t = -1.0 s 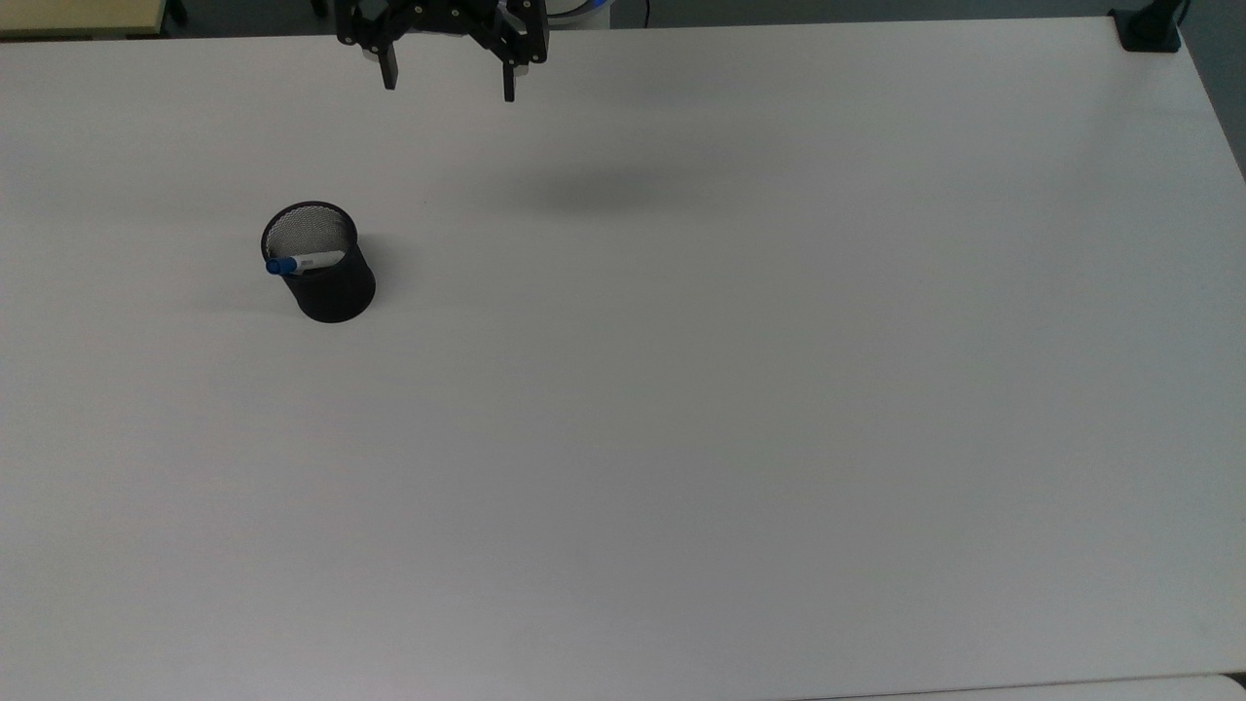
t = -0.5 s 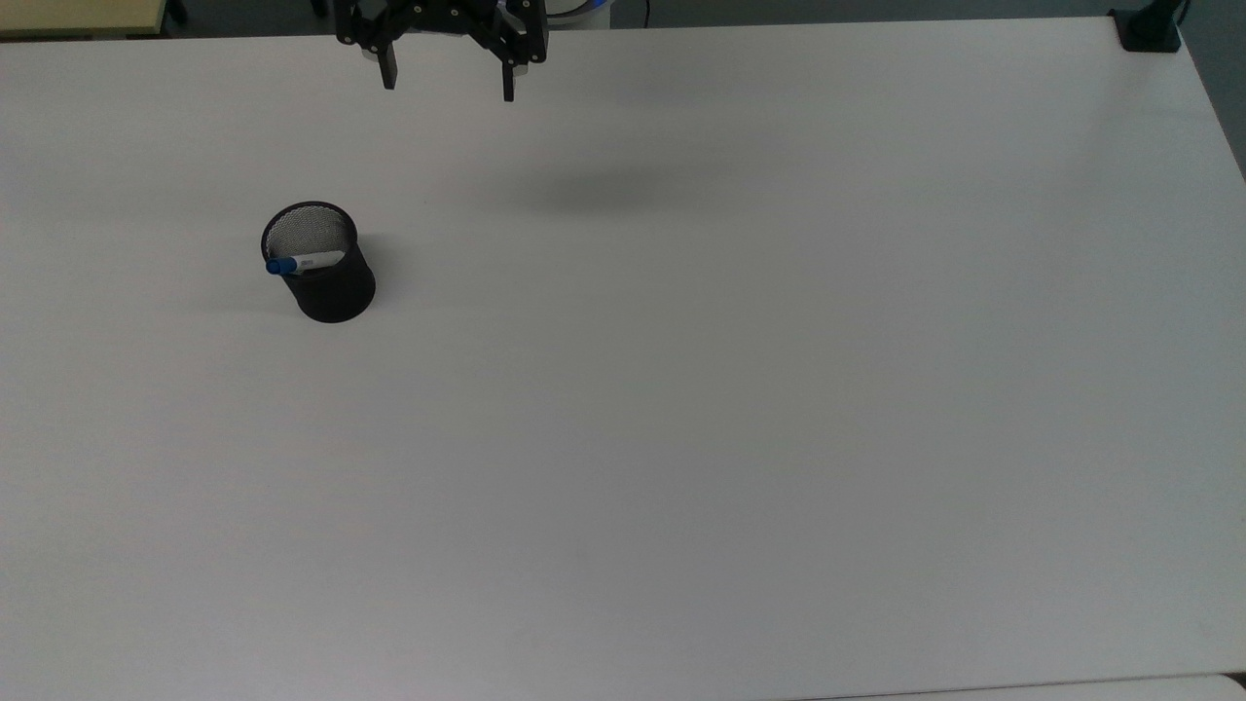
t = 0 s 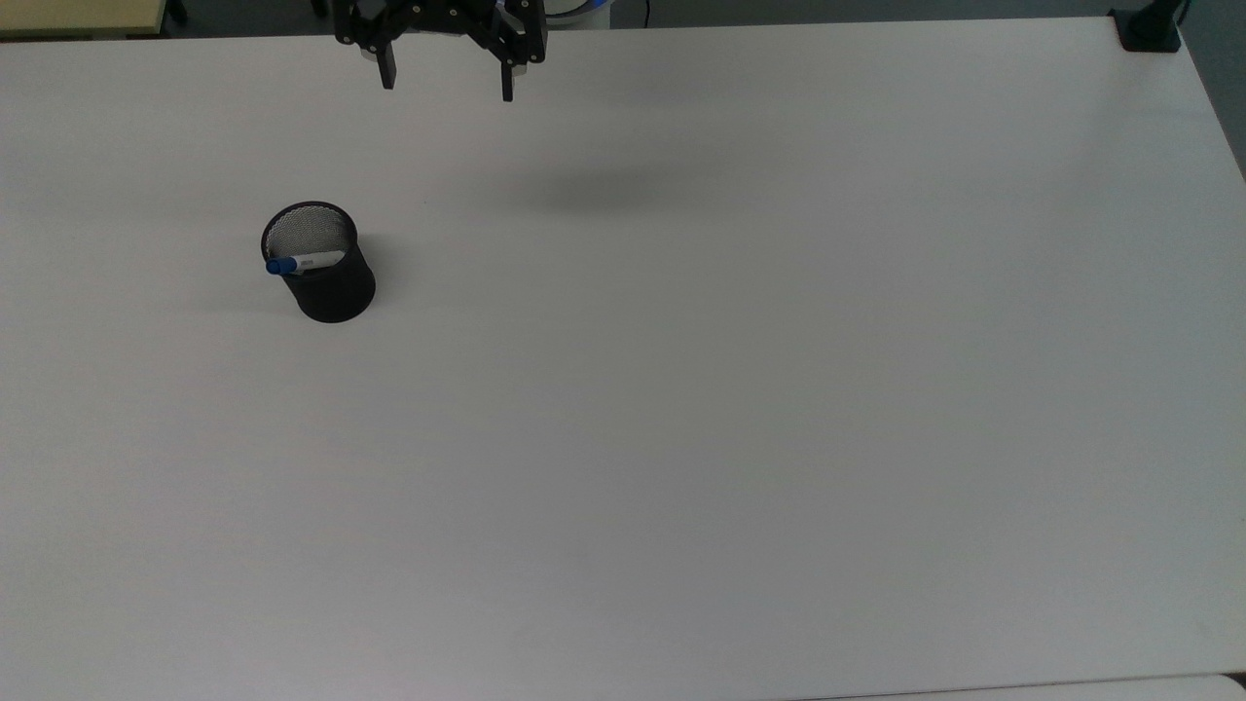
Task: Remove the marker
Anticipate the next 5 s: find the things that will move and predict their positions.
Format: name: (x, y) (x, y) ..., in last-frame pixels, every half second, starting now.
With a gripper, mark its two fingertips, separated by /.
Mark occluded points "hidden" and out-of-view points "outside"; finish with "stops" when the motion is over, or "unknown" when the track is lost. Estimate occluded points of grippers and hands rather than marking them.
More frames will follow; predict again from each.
blue and white marker: (310, 261) (310, 261) (310, 261) (310, 261) (309, 261) (306, 258) (293, 250) (292, 185) (373, 101) (511, 162) (593, 201)
gripper: (394, 82)/(503, 93) (385, 82)/(493, 92) (302, 112)/(413, 115) (200, 201)/(305, 224) (221, 240)/(313, 263) (255, 265)/(288, 273) (258, 262)/(276, 267) (235, 177)/(254, 182) (350, 99)/(372, 101) (525, 210)/(544, 209) (586, 247)/(604, 244)

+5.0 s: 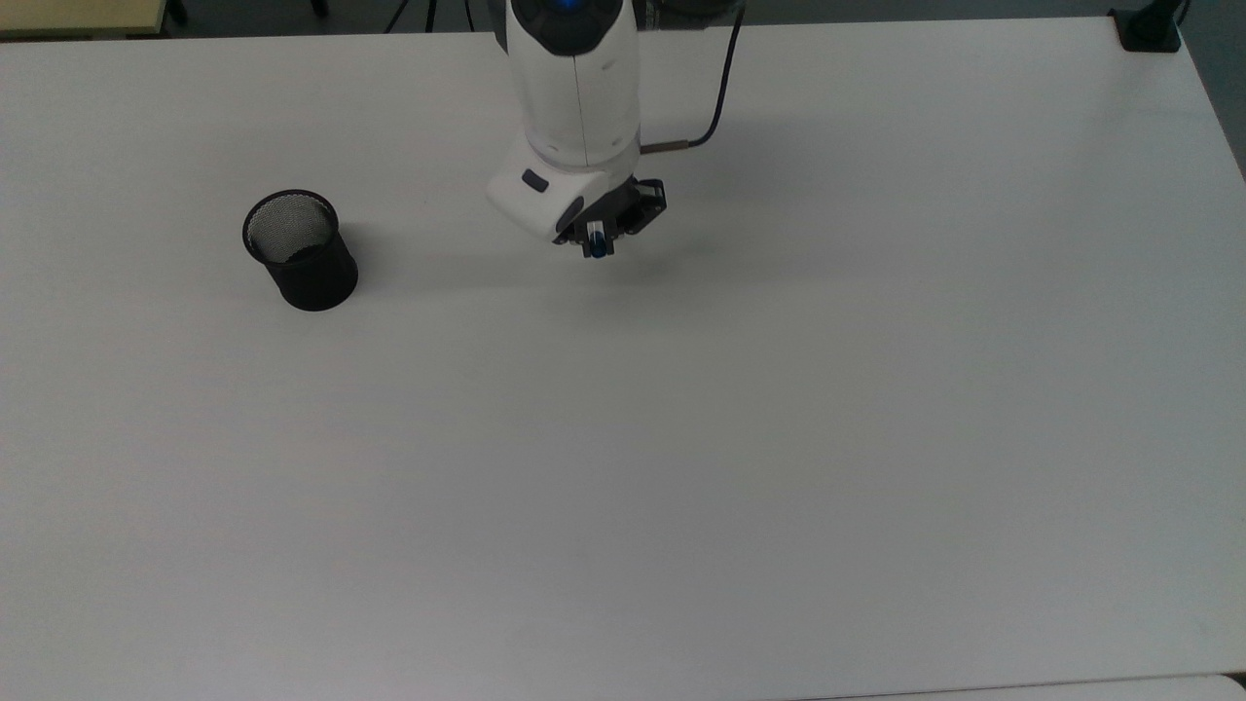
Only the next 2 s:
blue and white marker: (596, 203) (601, 249) (593, 271) (580, 271) (576, 271)
gripper: (588, 250)/(605, 248) (596, 297)/(614, 296) (567, 297)/(646, 293) (517, 189)/(614, 190) (433, 20)/(540, 31)

